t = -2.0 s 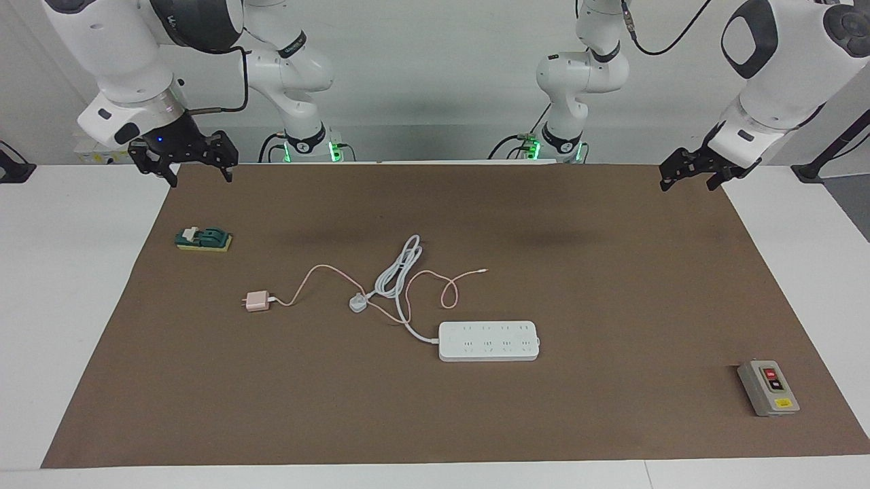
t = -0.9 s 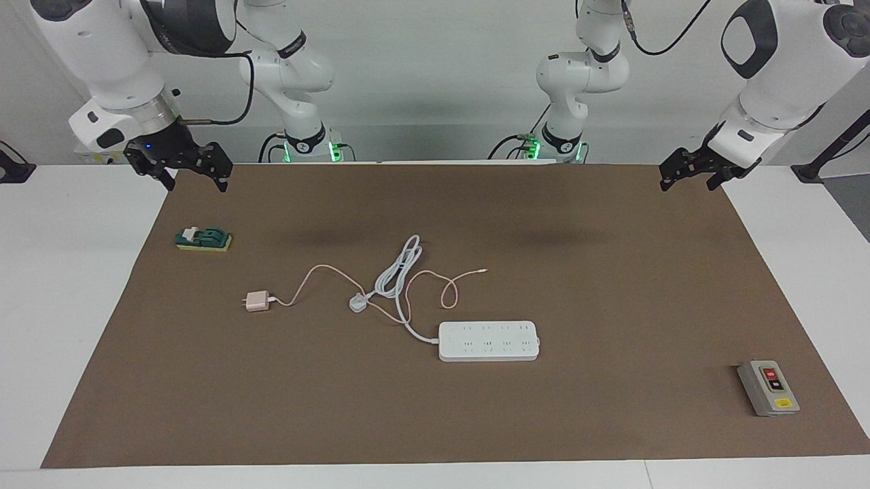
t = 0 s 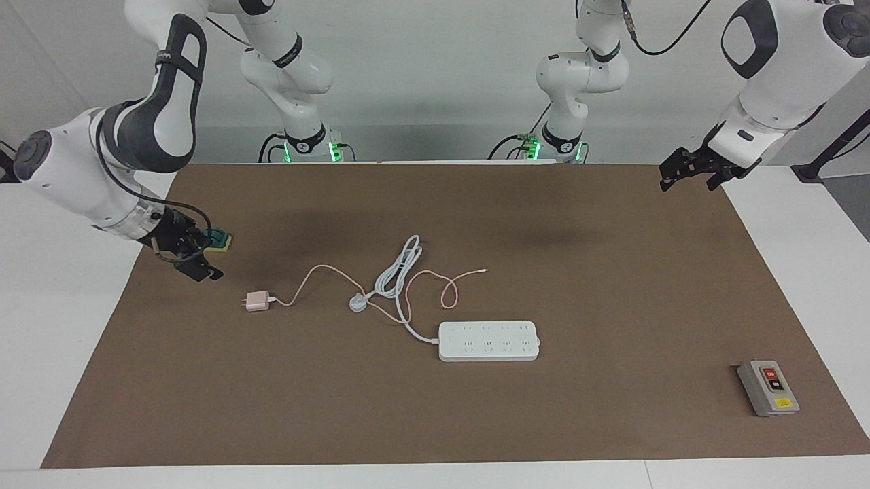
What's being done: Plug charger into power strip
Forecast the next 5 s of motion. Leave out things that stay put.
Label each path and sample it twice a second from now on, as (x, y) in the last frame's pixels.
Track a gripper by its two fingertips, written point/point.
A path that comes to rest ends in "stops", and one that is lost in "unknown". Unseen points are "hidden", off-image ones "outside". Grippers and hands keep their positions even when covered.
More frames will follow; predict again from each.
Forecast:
pink charger with cable: (257, 300) (257, 300) (257, 300) (257, 300) (257, 300) (257, 300) (265, 301) (297, 283) (343, 266) (405, 248) (438, 244)
robot's left gripper: (666, 186)/(709, 185) (663, 186)/(706, 186) (657, 188)/(695, 190) (640, 190)/(670, 197) (618, 196)/(639, 206) (605, 192)/(615, 206) (592, 191)/(591, 211) (570, 203)/(563, 223) (517, 220)/(513, 244) (487, 226)/(485, 250) (462, 224)/(462, 249)
robot's right gripper: (210, 246)/(220, 276) (237, 270)/(239, 303) (249, 279)/(249, 311) (251, 281)/(252, 313) (253, 288)/(253, 320) (257, 298)/(257, 316) (264, 299)/(264, 315) (293, 281)/(295, 299) (341, 255)/(344, 274) (399, 245)/(401, 263) (435, 238)/(438, 256)

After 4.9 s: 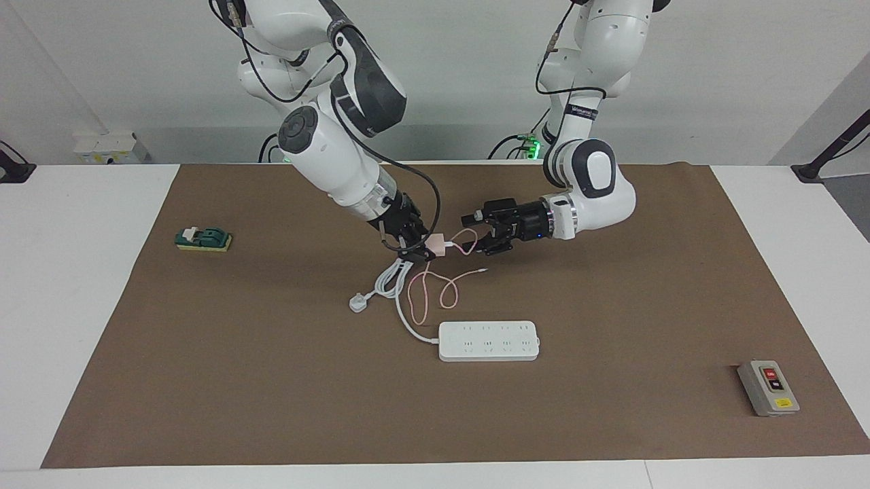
pink charger with cable: (435, 244) (454, 241) (457, 242) (457, 242) (457, 241) (456, 240) (455, 240) (483, 250) (531, 269) (545, 287) (545, 305)
robot's left gripper: (463, 224)/(464, 248) (452, 227)/(455, 251) (448, 236)/(450, 249) (451, 232)/(452, 248) (457, 233)/(457, 247) (459, 236)/(459, 246) (459, 237)/(459, 245) (482, 242)/(485, 253) (532, 262)/(541, 273) (556, 279)/(567, 290) (545, 300)/(552, 311)
robot's right gripper: (431, 238)/(434, 256) (447, 234)/(450, 251) (447, 233)/(451, 251) (447, 233)/(451, 251) (447, 233)/(451, 251) (447, 233)/(451, 251) (446, 232)/(450, 253) (438, 226)/(442, 261) (396, 230)/(400, 266) (334, 224)/(347, 255) (282, 221)/(307, 243)

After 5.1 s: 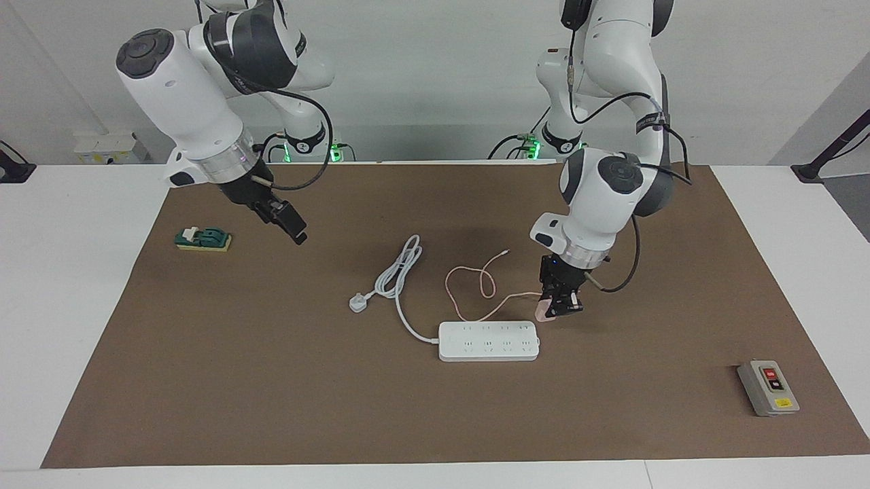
pink charger with cable: (545, 310) (540, 320) (535, 323) (530, 323) stops
robot's left gripper: (545, 302)/(551, 314) (539, 312)/(544, 324) (532, 317)/(536, 329) (529, 317)/(533, 329) (526, 315)/(529, 327) (524, 313)/(528, 325) (524, 312)/(527, 323) (524, 313)/(527, 324) (525, 315)/(527, 327) (524, 315)/(526, 328) (516, 308)/(520, 338)
robot's right gripper: (271, 220)/(301, 240) (217, 215)/(263, 219) (193, 185)/(243, 182) stops

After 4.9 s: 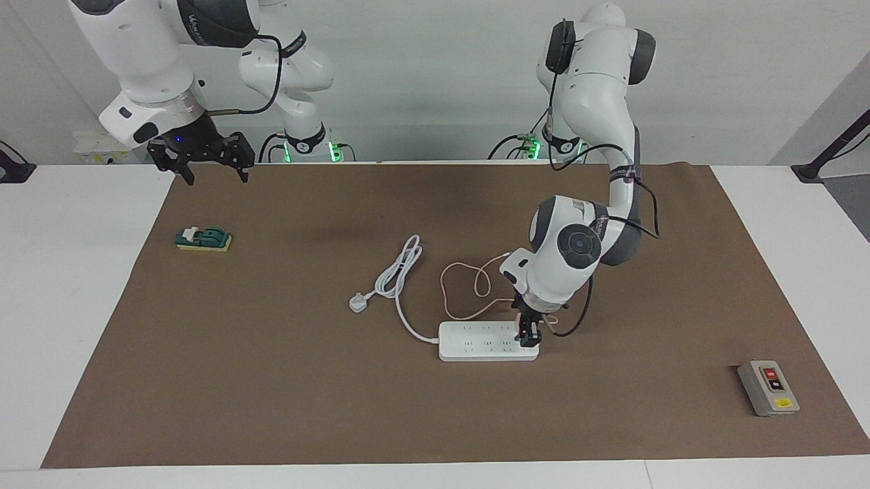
robot's left gripper: (516, 308)/(520, 337) (514, 304)/(520, 340) (519, 265)/(534, 303) (579, 198)/(613, 231) (628, 167)/(675, 179) (627, 167)/(672, 174) (644, 165)/(688, 162) (656, 166)/(698, 161) (652, 160)/(694, 154) (648, 168)/(690, 163) (653, 170)/(694, 164)

